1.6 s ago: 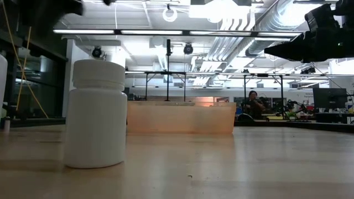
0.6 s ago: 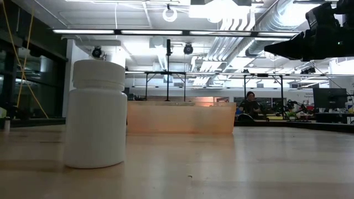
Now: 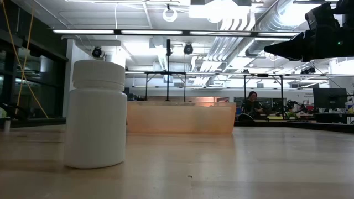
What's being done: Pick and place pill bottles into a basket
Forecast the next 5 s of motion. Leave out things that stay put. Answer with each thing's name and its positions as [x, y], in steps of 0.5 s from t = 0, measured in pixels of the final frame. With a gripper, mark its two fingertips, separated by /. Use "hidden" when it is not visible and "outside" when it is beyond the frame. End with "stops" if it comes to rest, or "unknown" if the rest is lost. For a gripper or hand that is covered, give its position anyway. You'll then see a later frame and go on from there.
white pill bottle: hidden hidden hidden hidden hidden hidden [67, 10] [136, 27] [157, 72] [159, 99] [167, 106]
robot's left gripper: outside outside outside outside outside outside outside [148, 7]/[147, 1] [161, 71]/[161, 69] [160, 90]/[160, 89] [173, 98]/[174, 96]

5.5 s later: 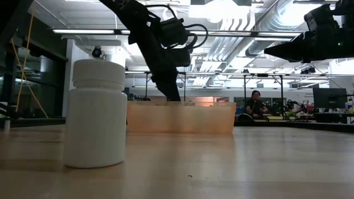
white pill bottle: [96, 114] [96, 114] [96, 114] [96, 114] [96, 114] [97, 114] [101, 114] [103, 114] [104, 114] [103, 114] [124, 102]
robot's left gripper: [178, 103]/[179, 102] [172, 78]/[172, 72] [177, 25]/[162, 10] [176, 43]/[142, 7] [143, 93]/[95, 71] [123, 94]/[79, 76] [129, 101]/[85, 85] [117, 122]/[70, 117] [122, 119]/[71, 108] [124, 117]/[87, 110] [153, 65]/[140, 56]

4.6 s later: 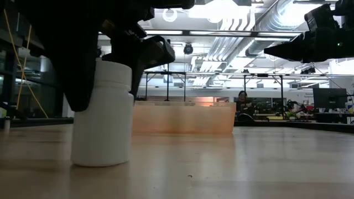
white pill bottle: [103, 114] [130, 99] [156, 84] [151, 113] [151, 115] stops
robot's left gripper: [125, 117]/[90, 111] [157, 61]/[148, 54] [158, 81]/[157, 78] [151, 105]/[150, 102] [153, 103]/[152, 99] [154, 49]/[153, 47] [104, 26]/[102, 24] [86, 28]/[86, 28] [85, 45]/[84, 45] [83, 43]/[83, 43] [83, 43]/[78, 41]
robot's right gripper: [264, 51]/[264, 51] [264, 51]/[264, 51] [264, 51]/[264, 51] [264, 51]/[264, 51] [264, 51]/[264, 51] [264, 55]/[264, 55] [265, 60]/[265, 60] [265, 62]/[265, 62] [269, 55]/[269, 55] [277, 47]/[277, 47] [277, 49]/[277, 49]

